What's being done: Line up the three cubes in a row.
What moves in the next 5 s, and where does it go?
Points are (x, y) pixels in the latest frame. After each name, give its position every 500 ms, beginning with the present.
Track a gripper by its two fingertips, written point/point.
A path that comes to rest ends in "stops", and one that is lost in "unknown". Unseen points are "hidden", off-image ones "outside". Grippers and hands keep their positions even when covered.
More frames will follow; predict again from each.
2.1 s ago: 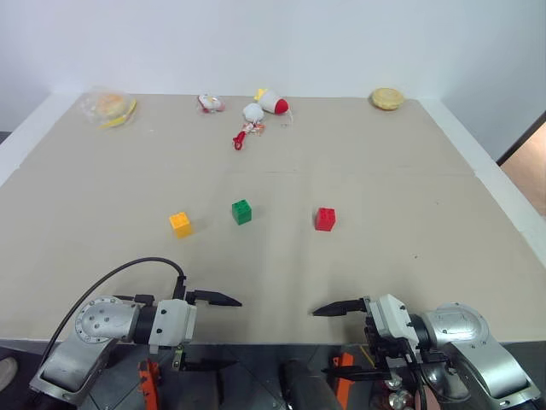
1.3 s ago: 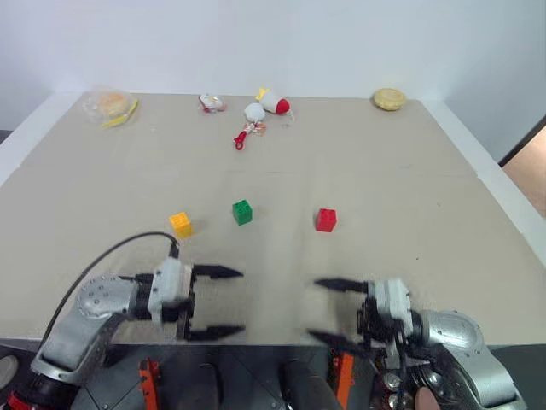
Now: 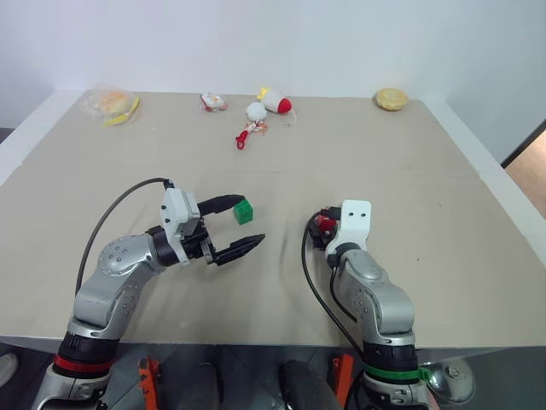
red cube: (326, 221) (319, 214) (325, 278) (322, 287) stops
green cube: (242, 212) (242, 212) (242, 212) (242, 212) (242, 212) (246, 212) (247, 212) (246, 210) (250, 218) (262, 245) (264, 274)
left gripper: (246, 197)/(265, 235) (249, 202)/(267, 243) (249, 238)/(250, 285) (247, 248)/(248, 296) (234, 205)/(254, 240) (232, 177)/(254, 208) (238, 187)/(250, 216) (246, 199)/(255, 222) (253, 209)/(260, 228) (266, 235)/(272, 258) (270, 263)/(275, 288)
right gripper: (321, 214)/(313, 230) (319, 212)/(306, 219) (320, 267)/(317, 291) (314, 276)/(314, 300) (301, 249)/(311, 296) (293, 209)/(288, 251) (300, 193)/(285, 231) (307, 188)/(287, 223) (314, 198)/(295, 234) (324, 227)/(314, 267) (327, 240)/(324, 287)

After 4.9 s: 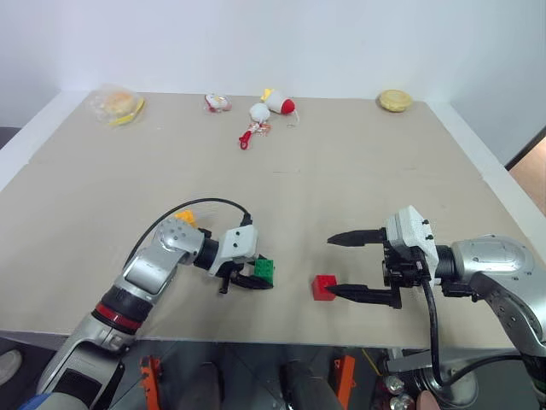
green cube: (264, 272) (267, 282) (268, 285) stops
yellow cube: (186, 224) (186, 224) (186, 224) (186, 224) hidden (186, 224) (186, 223) (187, 222) (206, 258) (218, 279) (219, 280)
left gripper: (270, 261)/(274, 286) (272, 271)/(277, 297) (276, 272)/(278, 304) (248, 210)/(263, 239) (204, 191)/(223, 218) (185, 197)/(197, 224) (189, 211)/(198, 236) (189, 213)/(200, 233) (211, 247)/(217, 270) (228, 265)/(229, 294) (236, 259)/(233, 296)
right gripper: (327, 241)/(324, 288) (326, 238)/(323, 285) (326, 238)/(323, 285) (317, 216)/(310, 261) (301, 202)/(293, 245) (294, 206)/(288, 247) (295, 209)/(288, 250) (296, 206)/(289, 248) (299, 234)/(297, 283) (302, 243)/(302, 294) (306, 239)/(305, 290)

